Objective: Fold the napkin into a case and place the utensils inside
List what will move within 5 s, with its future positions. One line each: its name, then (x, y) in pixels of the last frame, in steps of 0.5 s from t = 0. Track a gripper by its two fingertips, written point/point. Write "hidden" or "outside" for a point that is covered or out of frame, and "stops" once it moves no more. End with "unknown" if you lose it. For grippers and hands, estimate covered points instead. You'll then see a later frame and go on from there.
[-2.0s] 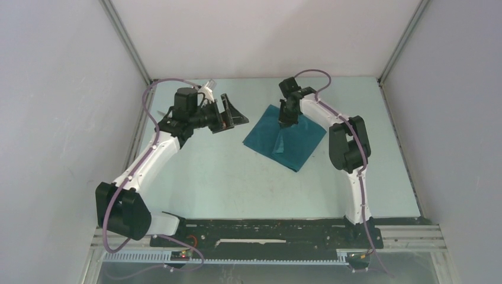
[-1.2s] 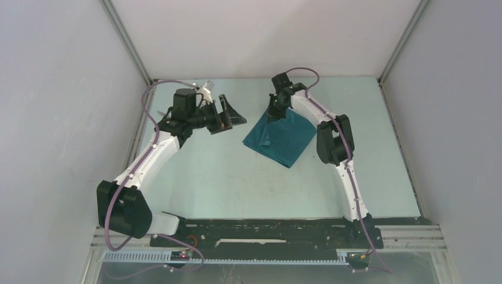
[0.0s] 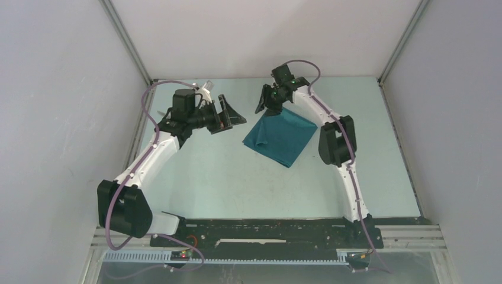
robot's right gripper: (258, 112)/(267, 115) (270, 128)/(281, 133) (258, 119)/(266, 125) (256, 120)/(264, 125) (261, 116)/(268, 122) (259, 116)/(266, 122) (252, 118)/(259, 124) (247, 122)/(255, 128) (285, 149)/(297, 155) (290, 159)/(297, 168) (286, 160)/(290, 164)

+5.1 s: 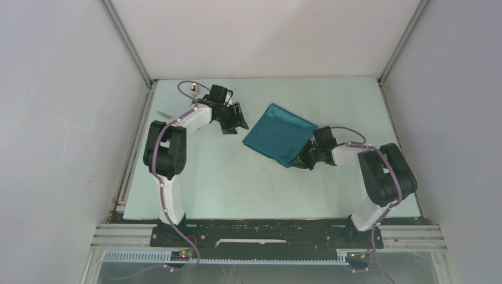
robot's left gripper: (238, 133)/(248, 128) (241, 143)/(253, 136) (252, 151)/(264, 146) (248, 147)/(260, 145) (251, 152)/(261, 153) (254, 153)/(256, 153) (256, 153)/(256, 153) (256, 153)/(256, 153) (256, 153)/(256, 153) (252, 152)/(258, 151) (255, 151)/(260, 150)
robot's right gripper: (290, 164)/(290, 164) (303, 166)/(303, 166) (304, 134)/(314, 138) (274, 117)/(281, 123) (277, 116)/(284, 121) (278, 118)/(285, 123) (268, 112)/(278, 121) (265, 108)/(272, 117) (262, 102)/(268, 112) (279, 95)/(286, 105) (295, 107)/(301, 117)

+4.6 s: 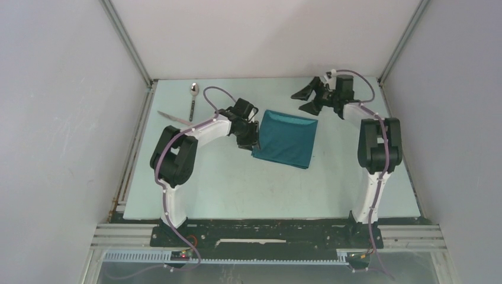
robot's left gripper: (253, 150)/(260, 149) (255, 151)/(259, 150) (256, 151)/(256, 151) (256, 151)/(256, 151) (256, 151)/(256, 151) (256, 151)/(256, 151) (247, 145)/(251, 144) (238, 144)/(241, 142) (229, 141)/(233, 138) stops
robot's right gripper: (291, 98)/(298, 108) (294, 109)/(300, 119) (296, 106)/(301, 117) (302, 101)/(310, 112) (296, 149)/(303, 160) (299, 154)/(307, 165) (279, 150)/(290, 151) (254, 145)/(259, 144) (255, 155)/(261, 152) (254, 158)/(262, 153) (257, 155)/(258, 155)

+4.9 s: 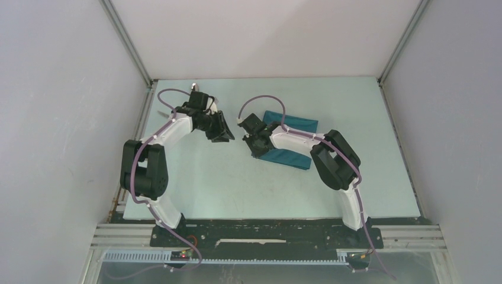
robot's left gripper: (229, 140)/(233, 138) (229, 140)/(234, 138) (231, 142)/(236, 139) (235, 143)/(239, 140) (235, 143)/(240, 140) (236, 143)/(240, 140) (236, 143)/(240, 140) (236, 143)/(240, 140) (236, 143)/(244, 139) (280, 107)/(280, 107) (285, 109)/(285, 109)
robot's right gripper: (257, 155)/(258, 155) (257, 154)/(258, 154) (265, 141)/(265, 141) (287, 128)/(287, 128) (300, 125)/(300, 125) (305, 125)/(305, 125) (307, 124)/(307, 124) (308, 120)/(308, 120) (311, 120)/(320, 125) (303, 142)/(311, 146) (299, 141)/(307, 148)

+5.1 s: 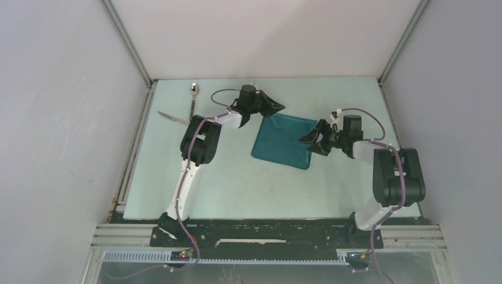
robot's left gripper: (284, 107)/(284, 107) (279, 110)/(281, 105) (275, 107)/(280, 97) (272, 117)/(280, 108) (275, 119)/(280, 109) (272, 118)/(278, 108) (273, 116)/(279, 106) (271, 114)/(278, 104) (255, 116)/(267, 106) (241, 151)/(254, 143) (239, 157)/(252, 149)
robot's right gripper: (299, 140)/(307, 148) (295, 140)/(303, 148) (294, 144)/(302, 152) (293, 145)/(301, 153) (294, 151)/(302, 159) (295, 150)/(303, 157) (296, 152)/(304, 160) (298, 151)/(307, 159) (304, 153)/(315, 161) (302, 159)/(312, 167) (301, 160)/(310, 168)

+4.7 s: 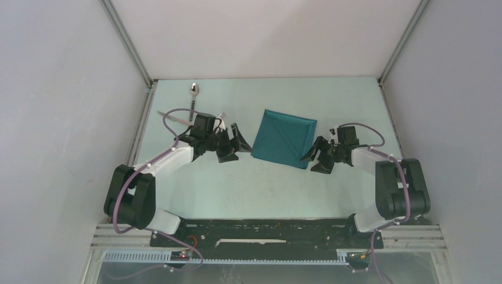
teal cloth napkin: (284, 139) (284, 139) (284, 139) (284, 139) (284, 139) (286, 139) (292, 140) (301, 142) (307, 143) stops
robot's left gripper: (239, 158)/(252, 150) (239, 156)/(253, 148) (232, 152)/(246, 144) (219, 151)/(234, 143) (210, 149)/(225, 141) (208, 149)/(223, 140) (208, 149)/(223, 141) (215, 148)/(229, 138) (256, 137)/(267, 129) (265, 135)/(278, 132) (270, 140)/(279, 138)
robot's right gripper: (301, 160)/(311, 168) (300, 161)/(307, 167) (287, 152)/(301, 156) (260, 144)/(269, 147) (248, 149)/(257, 148) (256, 152)/(258, 152) (264, 159)/(266, 159) (293, 169)/(295, 168) (308, 161)/(322, 162) (314, 161)/(324, 168) (315, 159)/(324, 165)

